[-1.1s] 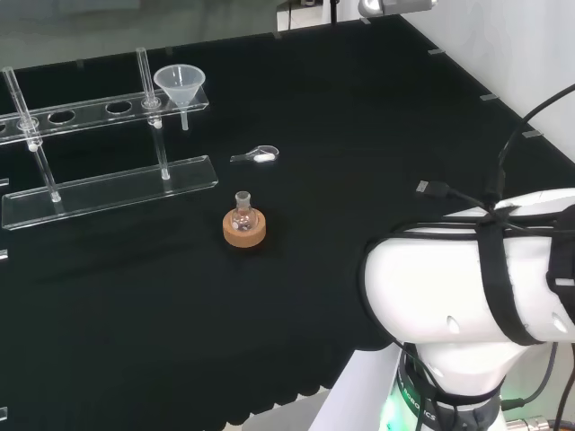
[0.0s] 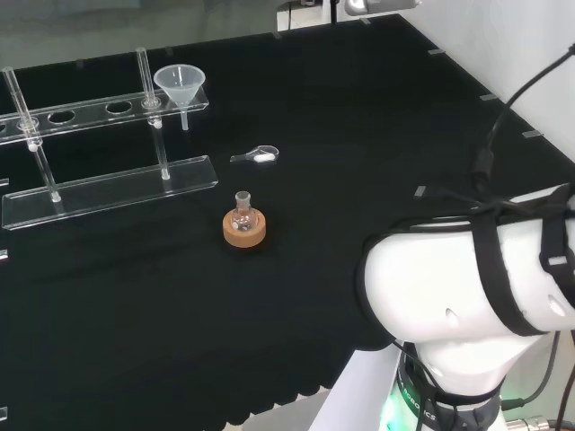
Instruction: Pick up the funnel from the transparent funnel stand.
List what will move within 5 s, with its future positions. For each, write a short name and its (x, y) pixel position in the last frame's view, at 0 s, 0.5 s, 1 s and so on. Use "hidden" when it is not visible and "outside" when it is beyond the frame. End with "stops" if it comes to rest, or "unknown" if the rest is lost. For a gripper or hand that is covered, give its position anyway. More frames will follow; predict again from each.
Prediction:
robot's hand: outside outside outside outside (170, 23) (155, 49) (160, 68) (162, 72) (164, 79) (168, 81) (169, 82)

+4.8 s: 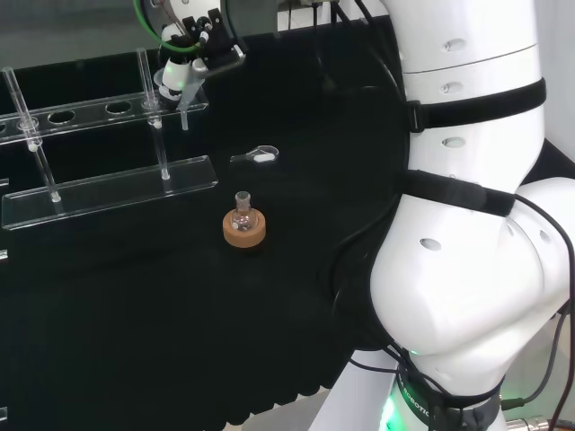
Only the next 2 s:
translucent plastic funnel: (181, 88) (180, 90) (185, 69) (190, 47) (196, 26)
robot's hand: (169, 82) (177, 83) (171, 70) (172, 47) (188, 35)

